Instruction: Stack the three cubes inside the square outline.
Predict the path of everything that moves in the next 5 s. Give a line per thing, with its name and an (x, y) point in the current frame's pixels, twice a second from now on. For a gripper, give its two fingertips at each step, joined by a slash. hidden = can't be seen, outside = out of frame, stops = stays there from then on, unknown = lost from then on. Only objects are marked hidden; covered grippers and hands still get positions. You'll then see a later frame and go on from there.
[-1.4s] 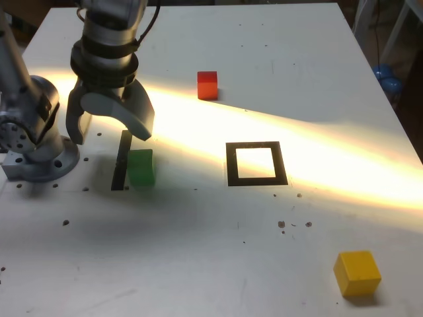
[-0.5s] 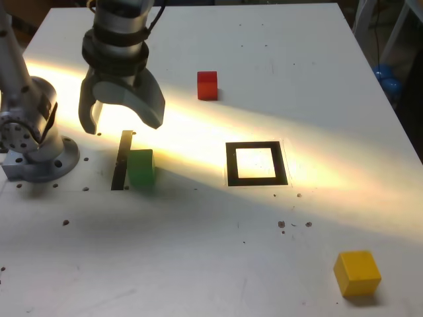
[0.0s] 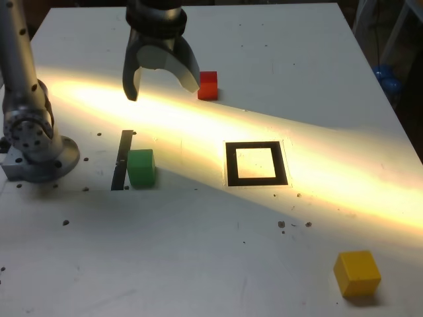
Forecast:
red cube: (208, 86) (207, 86) (206, 86) (203, 87) (204, 90) (219, 105) (241, 133) (251, 148) (254, 156) stops
gripper: (189, 106)/(136, 95) (219, 92)/(173, 82) (216, 97)/(183, 89) (201, 96)/(186, 92) (206, 100)/(191, 97) (225, 120)/(208, 115) (248, 147)/(230, 142) (265, 161)/(239, 154) (289, 171)/(235, 155) (313, 141)/(252, 126) (367, 177)/(302, 145)

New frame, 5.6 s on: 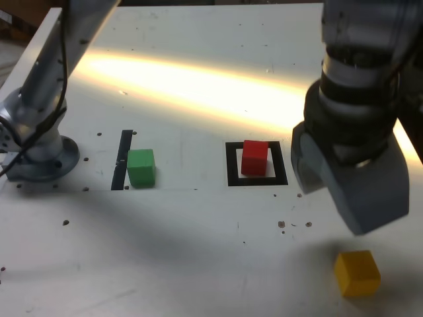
yellow cube: (357, 273) (357, 273) (357, 273) (352, 267) (343, 256) (306, 163) (259, 101) (261, 121) (259, 132) (258, 136) (257, 139)
gripper: (374, 249)/(324, 189) (382, 302)/(338, 234) (374, 302)/(344, 256) (361, 278)/(346, 254) (356, 274)/(342, 250) (317, 168)/(299, 153) (269, 107)/(249, 100) (273, 127)/(252, 121) (268, 139)/(248, 133) (300, 149)/(243, 133) (296, 139)/(238, 124)

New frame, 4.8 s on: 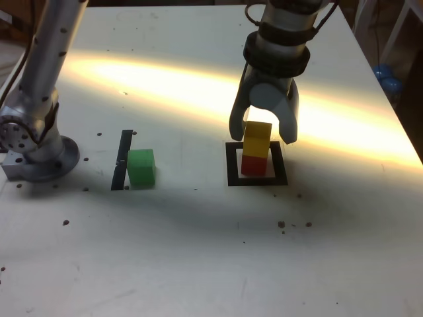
green cube: (141, 168) (141, 168) (141, 168) (141, 168) (139, 167) (133, 165) (135, 155) (174, 116) (248, 107) (254, 112) (257, 115)
gripper: (299, 149)/(242, 133) (253, 112)/(195, 98) (174, 128)/(117, 109) (170, 162)/(115, 144) (153, 176)/(122, 165) (130, 171)/(120, 167) (137, 162)/(127, 158) (176, 123)/(166, 119) (250, 114)/(238, 110) (284, 128)/(244, 115) (301, 133)/(240, 114)

